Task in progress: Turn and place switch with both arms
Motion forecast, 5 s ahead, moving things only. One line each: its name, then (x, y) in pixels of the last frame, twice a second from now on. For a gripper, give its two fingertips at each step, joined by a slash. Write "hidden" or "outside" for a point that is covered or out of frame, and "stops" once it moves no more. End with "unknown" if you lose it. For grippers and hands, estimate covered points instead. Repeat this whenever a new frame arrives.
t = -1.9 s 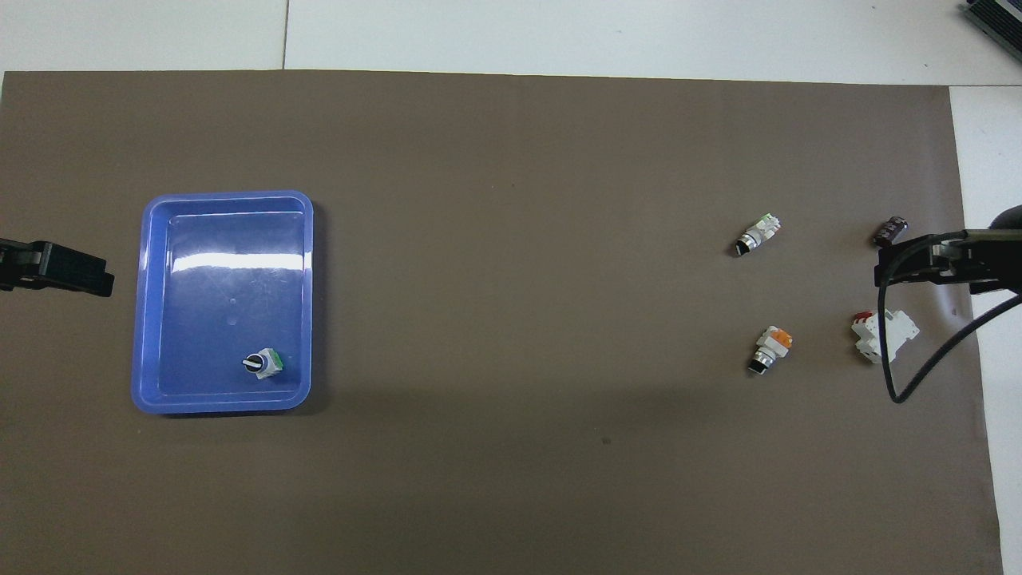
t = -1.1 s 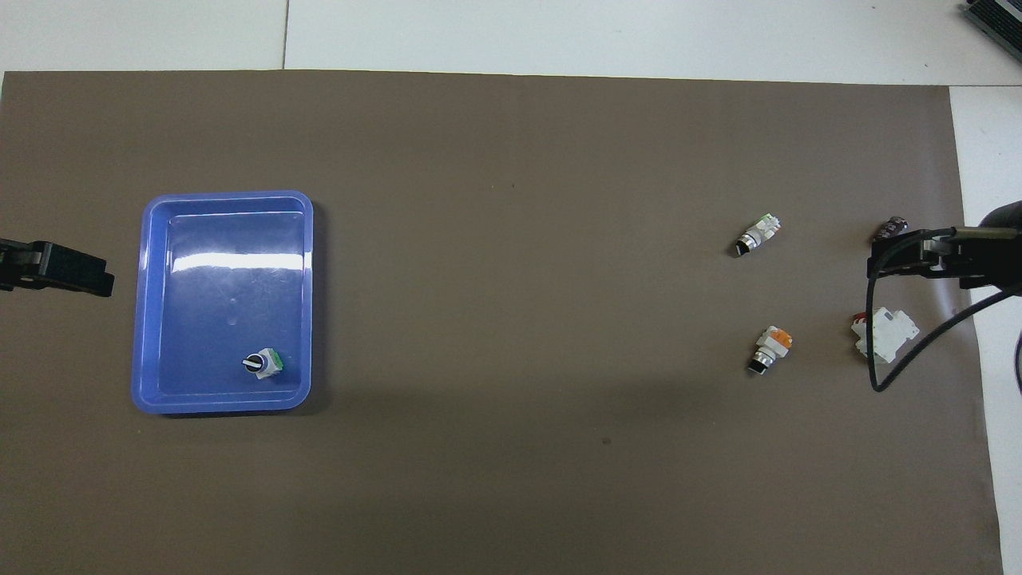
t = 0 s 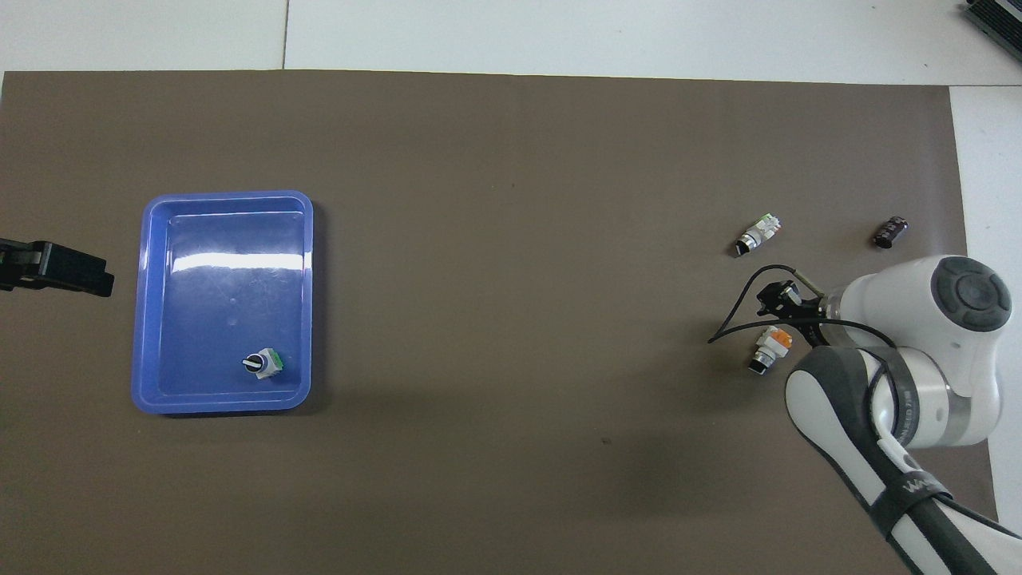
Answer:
orange and white rotary switch: (771, 348) (771, 348) (769, 349) (745, 333) (653, 313) (547, 313) (438, 298) (384, 288) (355, 306) stops
robot's left gripper: (101, 284)/(8, 279) (101, 284)/(8, 279) (101, 284)/(8, 279) (101, 284)/(8, 279) (101, 284)/(8, 279) (101, 284)/(8, 279) (101, 284)/(8, 279) (101, 284)/(8, 279) (110, 285)/(18, 278) (188, 272)/(113, 288) (256, 253)/(196, 311)
robot's right gripper: (802, 358)/(760, 314) (784, 362)/(748, 322) (773, 353)/(757, 334) (755, 343)/(738, 321) (663, 322)/(650, 293) (555, 327)/(543, 292) (448, 318)/(444, 278) (382, 307)/(388, 267) (358, 323)/(363, 282) stops

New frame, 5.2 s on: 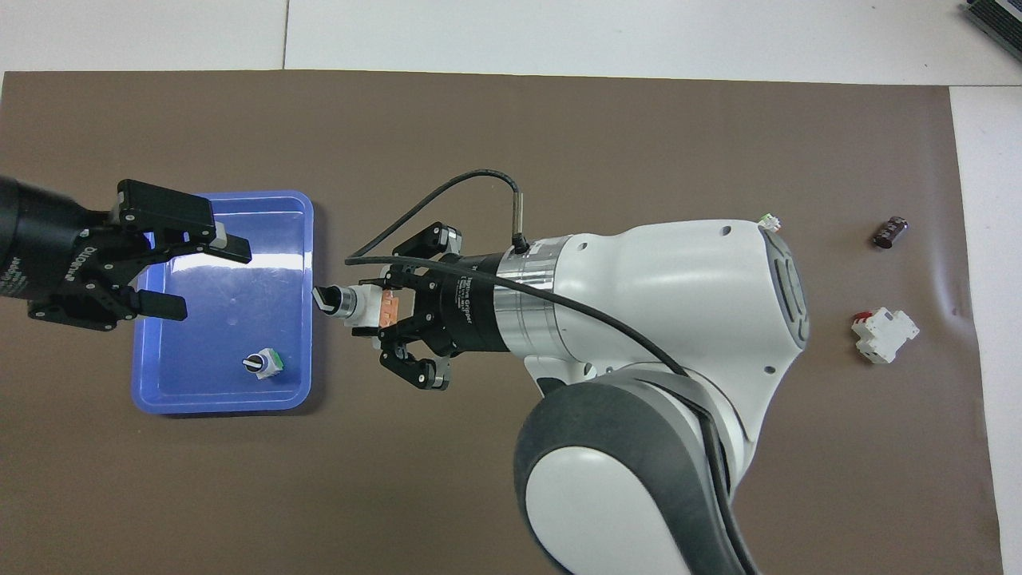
robot's left gripper: (283, 256)/(223, 320) (325, 271)/(307, 299) (345, 282)/(326, 310) (333, 282)/(313, 306) (329, 287)/(323, 294) (330, 288)/(324, 293) (331, 291)/(324, 291) (333, 294)/(327, 291) (334, 293)/(329, 288) (331, 294)/(327, 287) (324, 295)/(320, 288)

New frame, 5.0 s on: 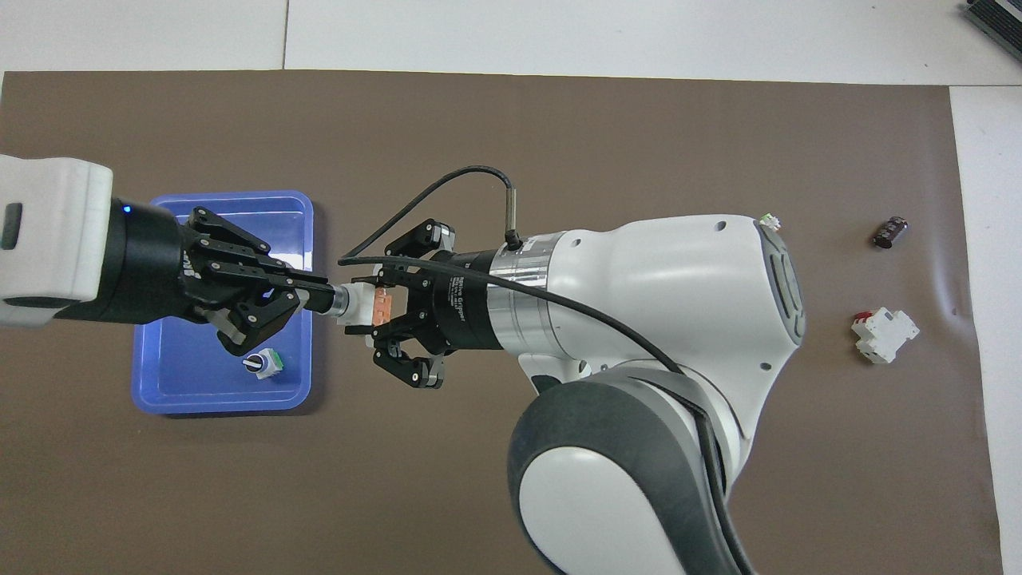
orange and white rotary switch: (351, 303) (353, 305) (332, 299) (282, 273) (242, 286) (207, 313) (207, 332) (215, 339) stops
robot's left gripper: (324, 295)/(320, 288) (322, 297)/(318, 289) (290, 283)/(286, 276) (265, 265)/(261, 258) (212, 279)/(208, 273) (176, 302)/(172, 297) (198, 328)/(194, 323) (206, 332)/(202, 327) (209, 329)/(183, 307) (208, 321)/(147, 297) (185, 279)/(114, 260)
robot's right gripper: (353, 319)/(358, 278) (365, 331)/(368, 281) (432, 352)/(425, 258) (556, 362)/(515, 279) (692, 291)/(630, 241) (845, 247)/(769, 227) (901, 261)/(819, 244) (941, 281)/(855, 265) (944, 289)/(856, 273) (945, 292)/(858, 276) (956, 288)/(868, 275)

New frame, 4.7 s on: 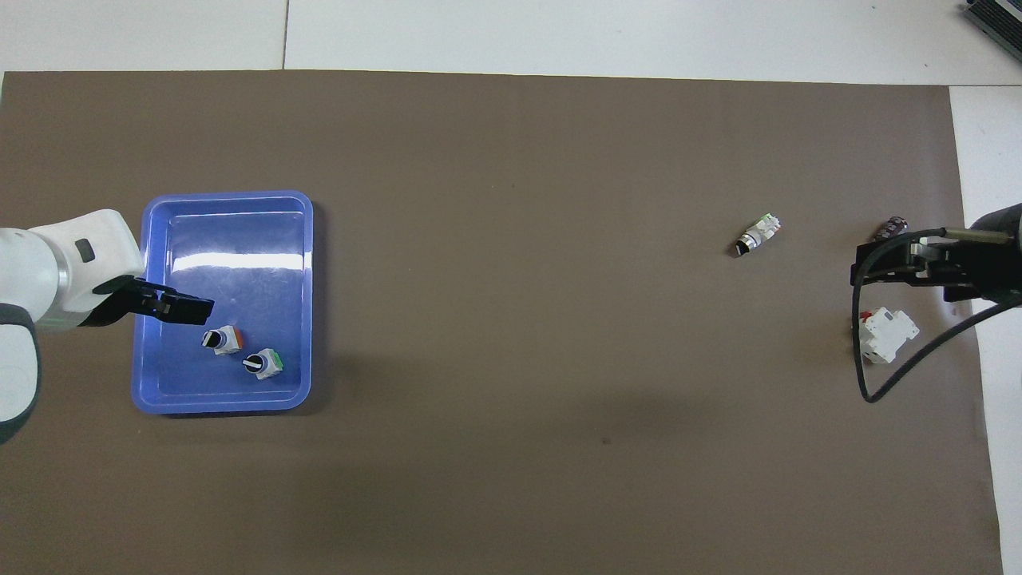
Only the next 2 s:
robot's left gripper: (205, 307)/(140, 287) (154, 258)/(78, 238) (118, 272)/(34, 260) (111, 276)/(23, 273) (102, 281)/(11, 277)
robot's right gripper: (945, 292)/(858, 276) (974, 286)/(885, 274) (974, 278)/(885, 266) stops

